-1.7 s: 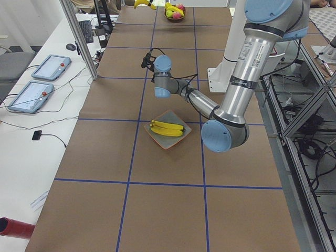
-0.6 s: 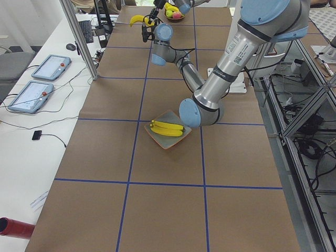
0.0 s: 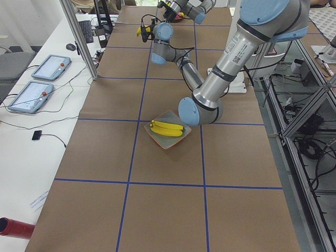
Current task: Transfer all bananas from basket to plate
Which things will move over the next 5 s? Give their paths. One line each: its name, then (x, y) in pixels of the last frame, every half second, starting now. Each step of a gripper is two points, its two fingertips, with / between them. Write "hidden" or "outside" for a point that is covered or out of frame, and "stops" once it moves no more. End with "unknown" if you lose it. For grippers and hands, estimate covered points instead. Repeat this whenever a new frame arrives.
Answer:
yellow banana: (148, 30) (154, 32) (158, 33) (159, 35) (160, 40) (163, 49) (165, 58) (163, 79) (162, 100) (164, 110) (168, 117)
robot's left gripper: (155, 40)/(153, 25) (153, 40)/(150, 25) (152, 41)/(149, 27) (151, 40)/(149, 28) (152, 40)/(150, 33) (152, 41)/(151, 35) (156, 57)/(155, 51) (158, 81)/(157, 75) (155, 102)/(154, 96) (155, 114)/(154, 109) (158, 118)/(158, 112)
robot's right gripper: (156, 36)/(155, 35) (162, 42)/(160, 41) (164, 43)/(162, 43) (164, 44)/(163, 43) (165, 42)/(163, 41) (166, 37)/(162, 37) (156, 32)/(154, 30) (145, 22)/(146, 19) (147, 14)/(147, 9) stops

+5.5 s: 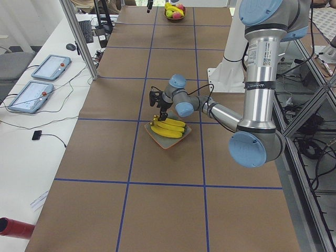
robot's left gripper: (159, 120)/(158, 108) (162, 107)/(163, 95) (163, 98)/(164, 85) (162, 94)/(163, 81) (161, 91)/(163, 78) (161, 90)/(163, 77) (161, 89)/(163, 76) (161, 89)/(163, 76) (161, 88)/(163, 76) (161, 89)/(163, 76) (161, 86)/(163, 73)
robot's right gripper: (149, 13)/(149, 8) (152, 9)/(151, 4) (159, 5)/outside (165, 4)/outside (170, 7)/(173, 3) (172, 8)/(174, 5) (172, 9)/(174, 7) (173, 10)/(174, 8) (172, 10)/(173, 8) (170, 5)/(170, 4) outside

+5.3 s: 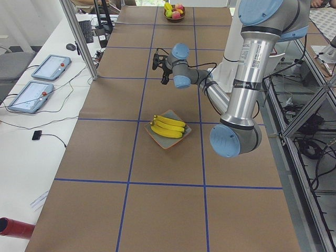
yellow banana: hidden hidden hidden (150, 15) (157, 22) (163, 28) (167, 30) (170, 33) (171, 38) (169, 46) (167, 59)
robot's left gripper: (162, 82)/(164, 69) (162, 71)/(164, 58) (165, 58)/(167, 45) (175, 43)/(179, 29) (180, 41)/(184, 27) (180, 40)/(185, 27) (180, 40)/(185, 27) (181, 38)/(184, 28) (181, 37)/(183, 31) (181, 41)/(183, 36) (176, 61)/(178, 56)
robot's right gripper: outside outside (142, 3)/(145, 4) (146, 15)/(148, 15) (155, 20)/(156, 21) (162, 26)/(163, 28) (164, 29)/(166, 30) (168, 31)/(169, 33) (169, 31)/(171, 33) (162, 20)/(165, 24) (152, 17)/(156, 19)

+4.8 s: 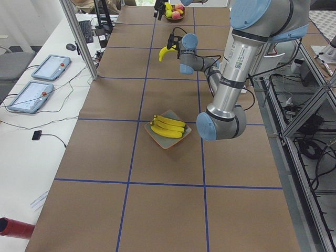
yellow banana: (169, 51) (167, 71) (167, 89) (167, 107) (170, 113) (173, 117) stops
robot's left gripper: (179, 53)/(180, 48) (173, 77)/(175, 72) (171, 96)/(173, 92) (174, 114)/(177, 110) (178, 119)/(181, 115) (176, 121)/(185, 113) (173, 118)/(182, 109) (156, 123)/(165, 113) (142, 138)/(153, 127) (141, 164)/(152, 149) (147, 178)/(156, 160)
robot's right gripper: (155, 18)/(159, 20) (150, 17)/(154, 16) (150, 14)/(152, 10) (149, 11)/(151, 7) (149, 11)/(151, 6) (149, 11)/(151, 6) (150, 9)/(151, 4) (154, 8)/(155, 2) (162, 5)/(162, 0) (167, 4)/(167, 0) (168, 4)/outside

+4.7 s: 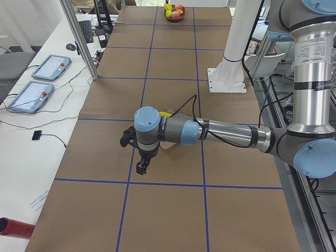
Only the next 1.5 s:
robot's left gripper: (144, 171)/(154, 155) (150, 182)/(158, 163) (154, 185)/(161, 166) (155, 185)/(162, 166)

